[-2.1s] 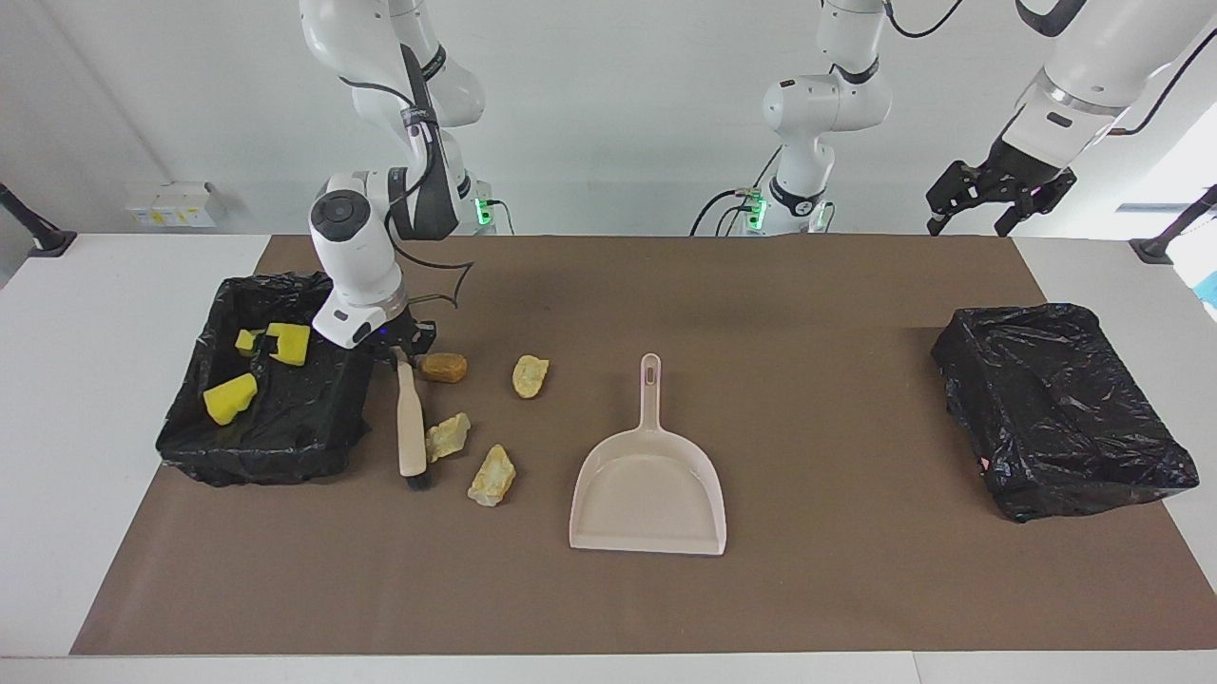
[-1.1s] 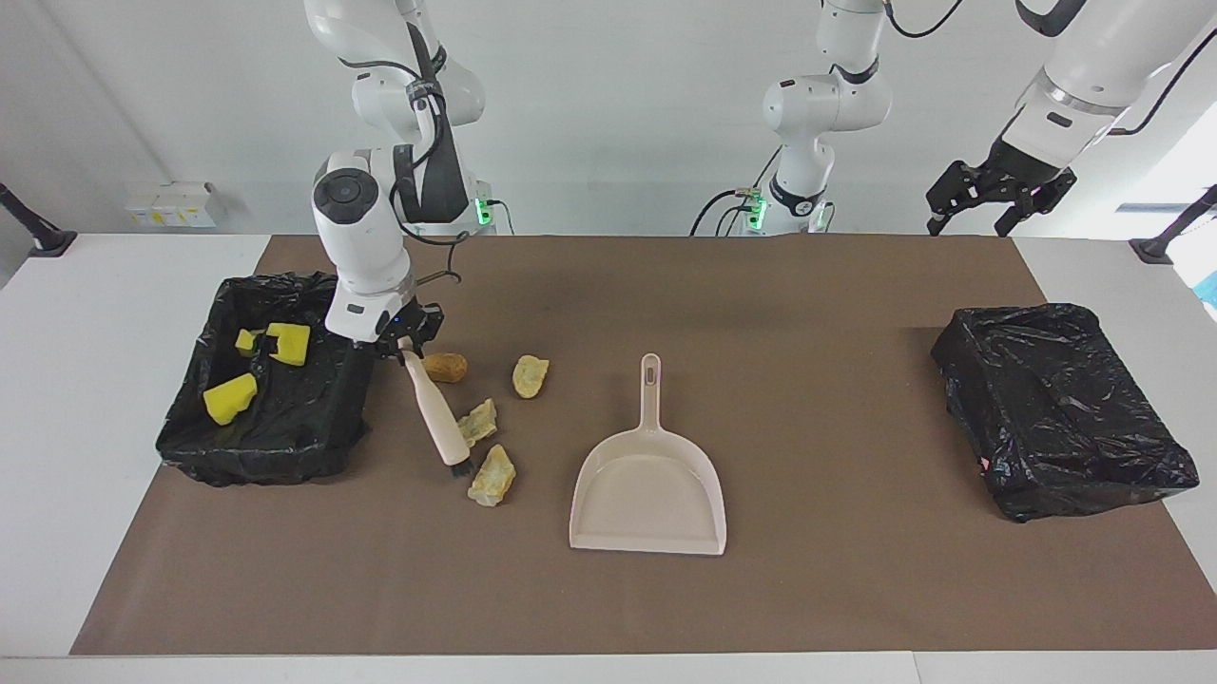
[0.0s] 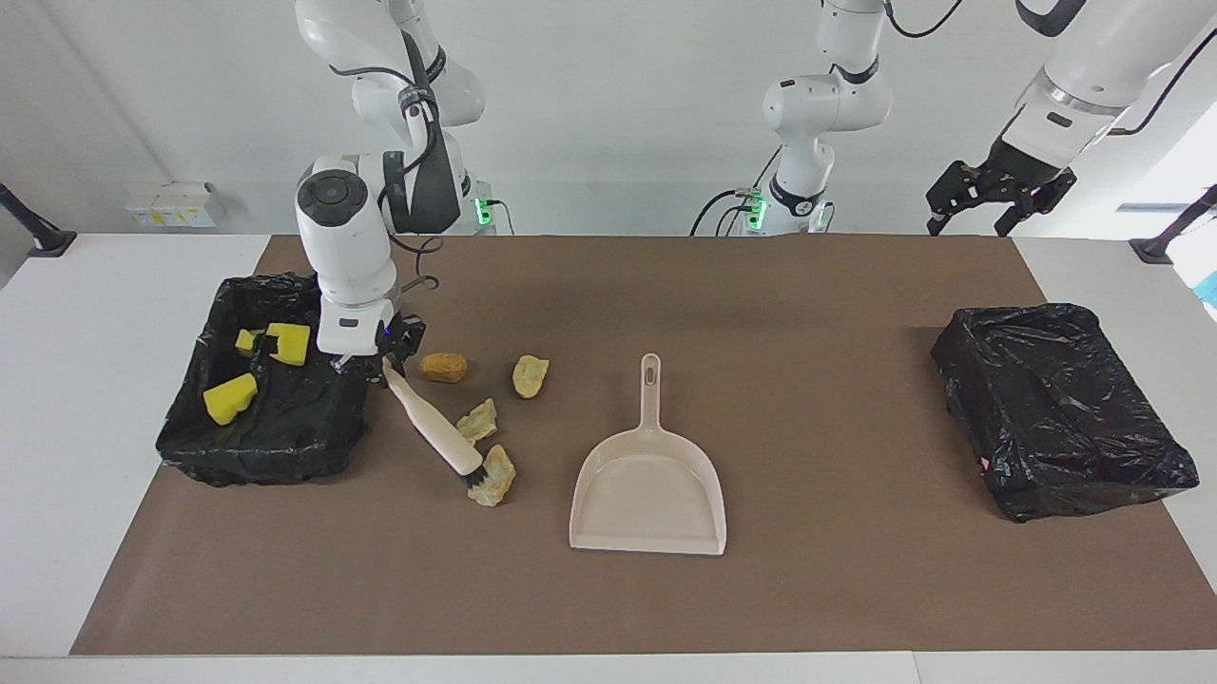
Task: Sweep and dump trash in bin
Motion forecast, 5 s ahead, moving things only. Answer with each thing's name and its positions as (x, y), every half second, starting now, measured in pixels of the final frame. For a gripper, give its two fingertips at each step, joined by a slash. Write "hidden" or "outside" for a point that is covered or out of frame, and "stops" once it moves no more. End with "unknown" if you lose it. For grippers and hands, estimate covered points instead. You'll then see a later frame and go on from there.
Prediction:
beige hand brush: (432, 420) (437, 495) (448, 489) (449, 486) (463, 424) (447, 406) (445, 394) (452, 359) (447, 325) (429, 315) (430, 323)
large pale bread piece: (493, 475) (493, 475) (493, 473) (493, 473) (514, 418) stops
robot's right gripper: (382, 395)/(396, 386) (381, 464)/(394, 454) (398, 462)/(409, 451) (412, 419)/(421, 408) (412, 407)/(421, 395) (392, 386)/(402, 375) (385, 344)/(399, 336) (455, 292)/(470, 293) (468, 261)/(481, 267) (443, 269)/(455, 273) (467, 282)/(479, 284)

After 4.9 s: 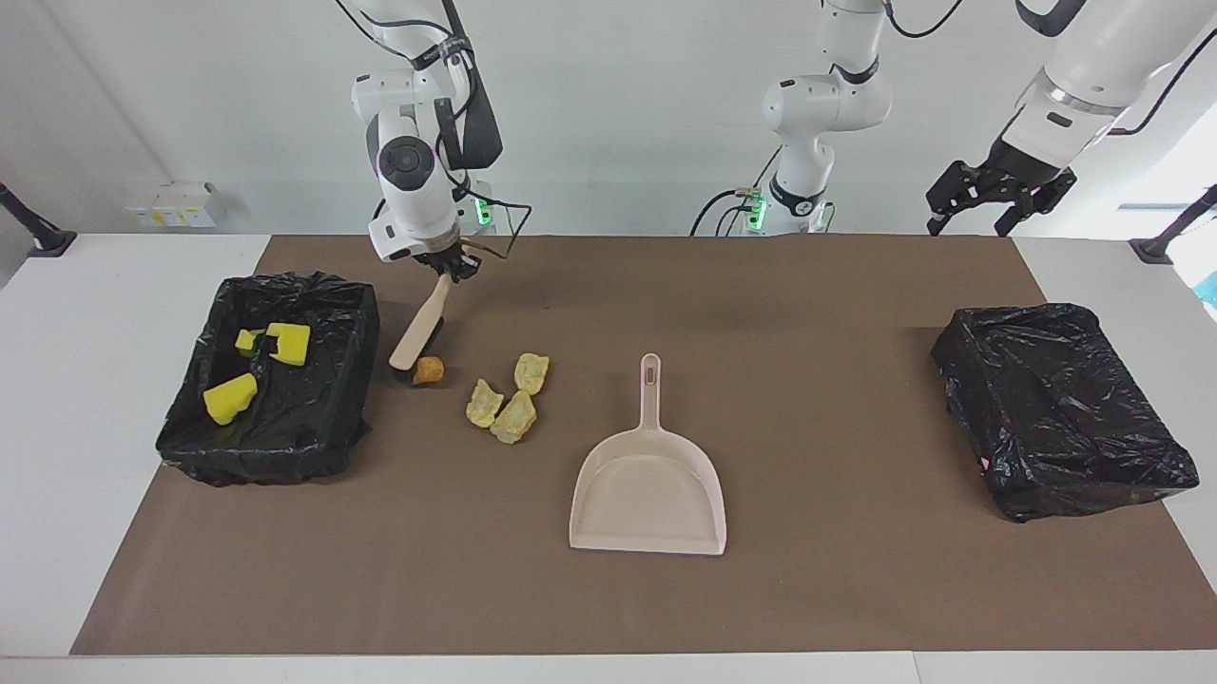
beige hand brush: (422, 323) (480, 325) (445, 333) (423, 347) (426, 359) (450, 362) (470, 369) (477, 369) (481, 369) (491, 367) (509, 365)
beige dustpan: (648, 479) (648, 479) (648, 479) (648, 479) (648, 479) (648, 479) (649, 479) (652, 478) (687, 447) (711, 393) (694, 365)
orange-brown nugget: (428, 371) (499, 380) (500, 375) (500, 372) (500, 372) (500, 372) (502, 372) (508, 372) (512, 372) (521, 372) (537, 373)
small pale bread piece: (530, 372) (536, 372) (536, 372) (536, 372) (536, 372) (536, 372) (536, 372) (540, 371) (542, 370) (548, 369) (561, 365)
jagged pale bread piece: (485, 403) (509, 407) (510, 407) (510, 407) (510, 407) (510, 407) (510, 407) (514, 407) (516, 407) (525, 405) (543, 406)
large pale bread piece: (513, 418) (528, 427) (529, 427) (529, 427) (529, 427) (529, 427) (529, 427) (529, 428) (531, 429) (534, 431) (548, 435)
robot's left gripper: (936, 230)/(999, 230) (936, 230)/(999, 230) (882, 222)/(948, 227) (761, 301)/(821, 305) (671, 392)/(725, 396) (626, 387)/(678, 395) (633, 397)/(665, 402) (659, 392)/(677, 395) (721, 362)/(738, 370) (775, 324)/(788, 337) (770, 321)/(779, 336)
robot's right gripper: (462, 282)/(475, 285) (486, 273)/(499, 274) (443, 278)/(458, 278) (403, 296)/(418, 295) (413, 313)/(427, 312) (435, 314)/(449, 312) (463, 321)/(477, 319) (472, 320)/(485, 319) (472, 320)/(486, 319) (483, 318)/(496, 316) (502, 318)/(515, 317)

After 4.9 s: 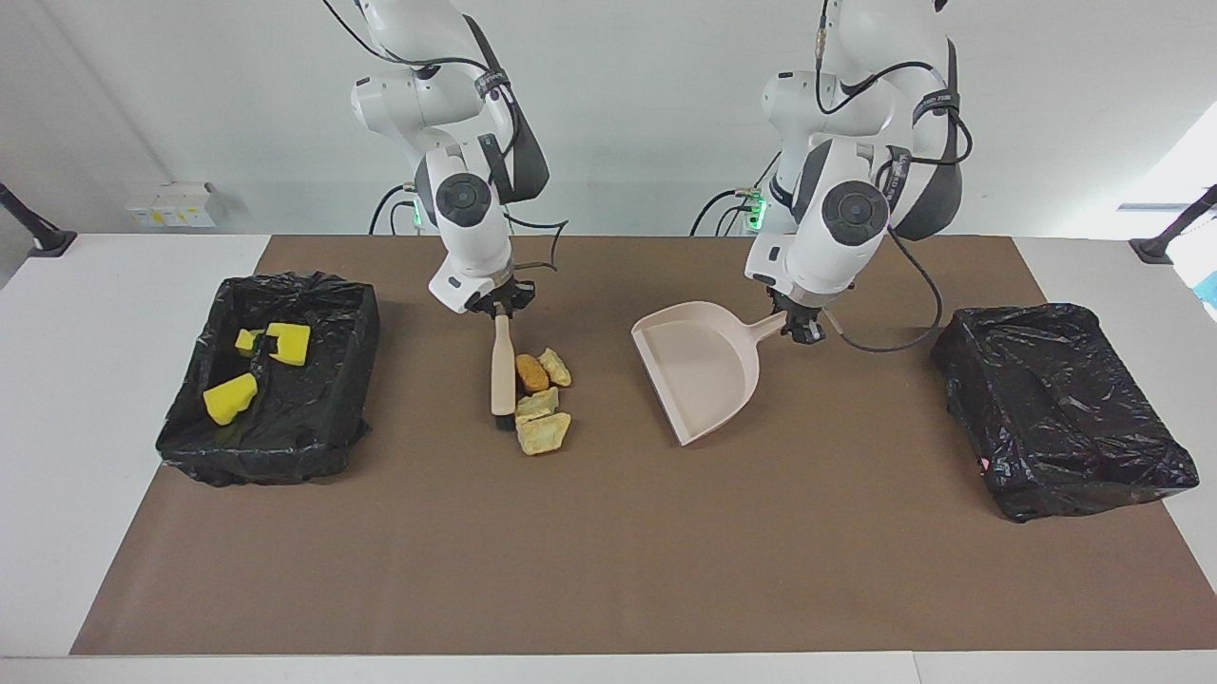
beige hand brush: (502, 365) (527, 365) (551, 366) (612, 351) (585, 361) (538, 387) (565, 423) (610, 402) (629, 379) (609, 345) (642, 298)
beige dustpan: (702, 367) (675, 362) (673, 364) (676, 366) (683, 375) (693, 392) (683, 397) (683, 397) (690, 404) (723, 421) (779, 425)
orange-brown nugget: (530, 372) (552, 374) (576, 376) (659, 361) (679, 361) (687, 373) (675, 382) (683, 378) (695, 382) (723, 397) (775, 398)
small pale bread piece: (555, 367) (577, 362) (591, 358) (615, 345) (641, 347) (665, 360) (652, 370) (657, 369) (666, 375) (691, 392) (740, 393)
jagged pale bread piece: (536, 405) (561, 408) (585, 412) (627, 412) (637, 419) (645, 428) (646, 431) (680, 426) (712, 428) (747, 445) (809, 449)
large pale bread piece: (542, 433) (563, 440) (584, 447) (600, 448) (603, 448) (603, 448) (605, 448) (648, 433) (681, 430) (708, 448) (773, 456)
robot's left gripper: (778, 317)/(786, 331) (745, 322)/(753, 336) (744, 325)/(751, 339) (745, 330)/(752, 344) (749, 332)/(756, 346) (762, 338)/(772, 352) (746, 338)/(757, 350) (745, 338)/(756, 350) (748, 342)/(759, 354) (775, 355)/(788, 367) (823, 352)/(839, 363)
robot's right gripper: (496, 317)/(509, 316) (520, 319)/(534, 319) (549, 320)/(562, 319) (608, 305)/(621, 303) (598, 293)/(612, 291) (521, 335)/(535, 334) (543, 369)/(557, 367) (614, 342)/(627, 338) (615, 333)/(629, 331) (593, 292)/(608, 291) (626, 249)/(640, 248)

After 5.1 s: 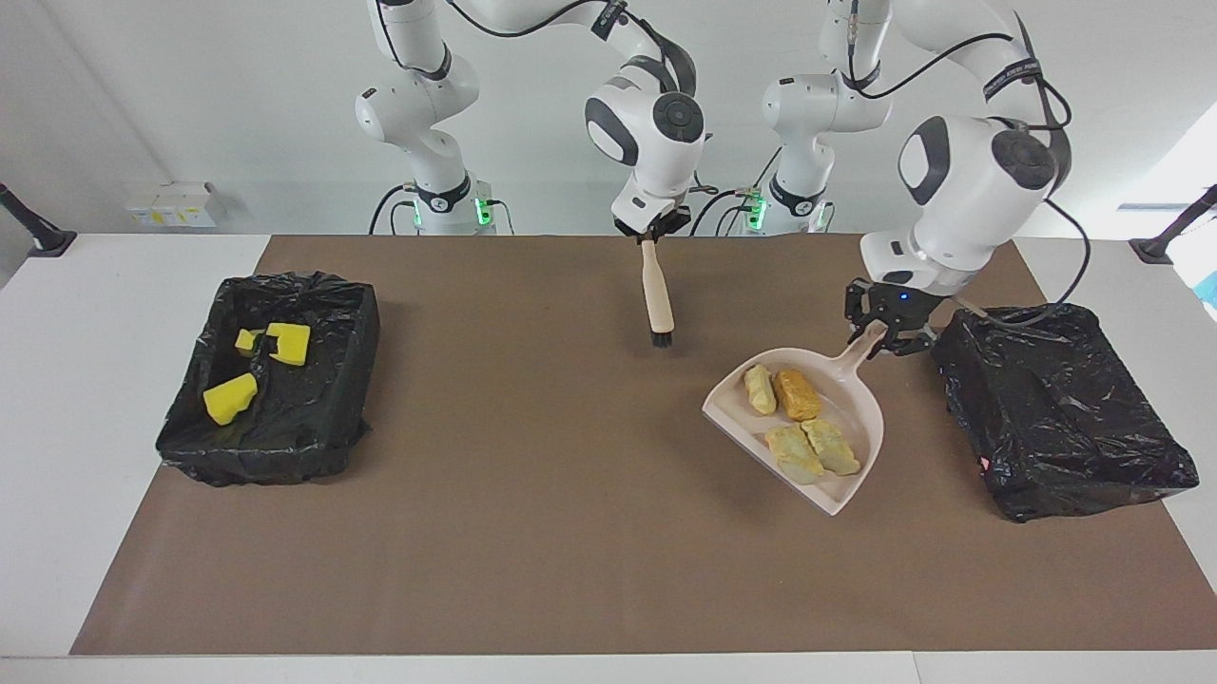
beige dustpan: (801, 420) (926, 386) (1055, 365) (1128, 332) (1135, 332) (1146, 332) (1136, 342) (1073, 364) (956, 391) (804, 420) (685, 439)
orange-brown nugget: (797, 393) (919, 360) (1040, 341) (1104, 313) (1094, 319) (1046, 348) (1033, 352) hidden hidden (1033, 352) (1033, 352)
small pale bread piece: (761, 388) (879, 356) (998, 339) (1064, 316) (1058, 326) (1011, 355) (1000, 363) hidden hidden (1000, 363) (1000, 363)
jagged pale bread piece: (831, 447) (962, 413) (1093, 388) (1163, 357) (1128, 362) (1093, 403) (1093, 403) hidden hidden (1093, 403) (1093, 403)
large pale bread piece: (795, 452) (924, 422) (1059, 400) (1123, 368) (1051, 397) (1046, 399) (1046, 399) hidden hidden (1046, 399) (1046, 399)
robot's left gripper: (851, 344)/(867, 356) (969, 306)/(987, 318) (1091, 279)/(1111, 290) (1173, 237)/(1196, 245) (1198, 236)/outside outside outside (1206, 240)/outside (989, 278)/(1014, 283) (766, 327)/(787, 329) (674, 356)/(692, 357)
robot's right gripper: (639, 242)/(652, 242) (650, 245)/(662, 245) (635, 242)/(675, 242) (599, 237)/(650, 234) (528, 242)/(584, 237) (410, 261)/(473, 249) (314, 265)/(381, 255) (255, 255)/(325, 253) (253, 245)/(317, 255) (265, 245)/(332, 252) (266, 248)/(335, 254)

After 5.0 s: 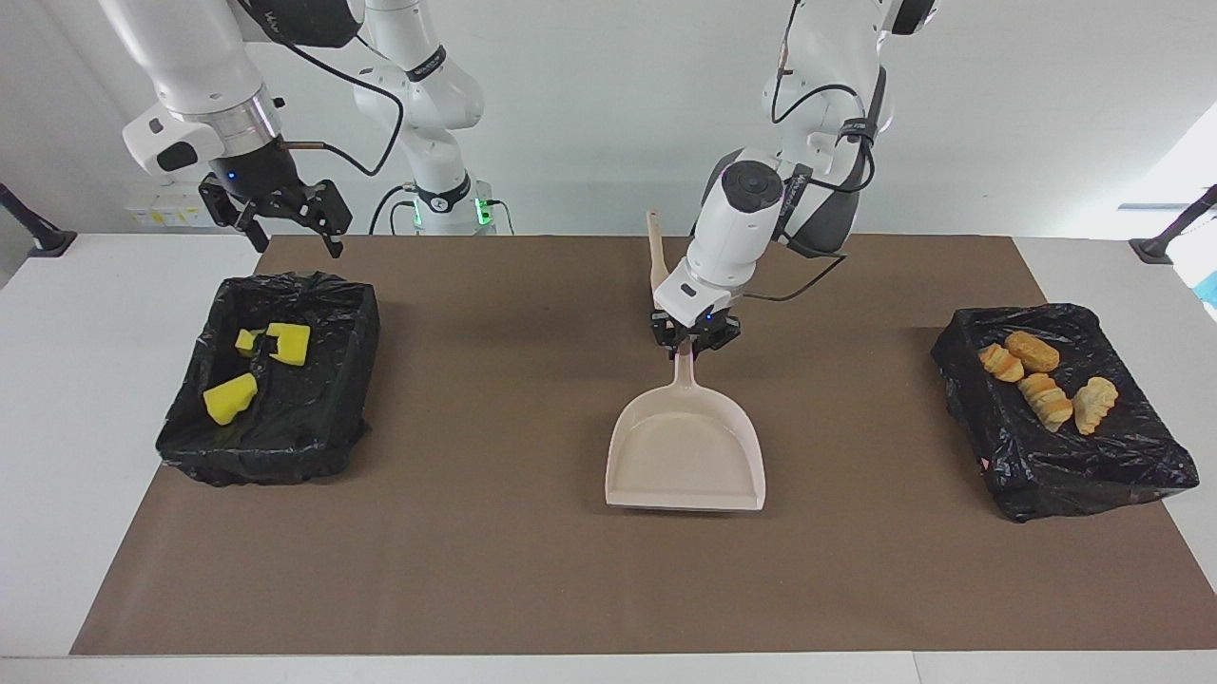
robot's left gripper: (673, 356)/(691, 357) (667, 359)/(684, 360) (666, 361)/(682, 363) (661, 357)/(711, 359) (783, 345)/(837, 350) (880, 295)/(945, 300) (935, 212)/(1005, 214) (932, 209)/(999, 211) (935, 214)/(1004, 216) (938, 221)/(1008, 224) (935, 224)/(1003, 227)

